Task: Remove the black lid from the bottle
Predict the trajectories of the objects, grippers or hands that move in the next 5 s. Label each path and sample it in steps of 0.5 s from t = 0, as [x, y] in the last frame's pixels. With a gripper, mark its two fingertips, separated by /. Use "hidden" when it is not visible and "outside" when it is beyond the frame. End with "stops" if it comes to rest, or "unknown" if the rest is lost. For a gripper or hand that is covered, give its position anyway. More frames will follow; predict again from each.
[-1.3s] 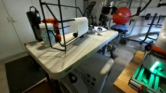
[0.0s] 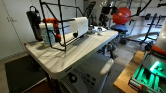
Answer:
gripper: [102, 26]/[100, 26] [104, 24]/[101, 25] [105, 25]/[101, 26] [105, 25]/[100, 26] [105, 25]/[100, 26] [105, 26]/[100, 26] [104, 27]/[99, 27] [103, 28]/[98, 28] [102, 28]/[98, 28] stops

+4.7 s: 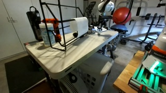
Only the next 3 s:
black bottle lid: [100, 28] [100, 27] [101, 24] [104, 27] [106, 31] [105, 32] [103, 33]
gripper: [101, 28]/[98, 28] [101, 27]/[98, 27] [103, 24]/[100, 24] [108, 26]/[104, 27] [107, 31]/[104, 31] [107, 32]/[104, 32] [107, 29]/[102, 30]

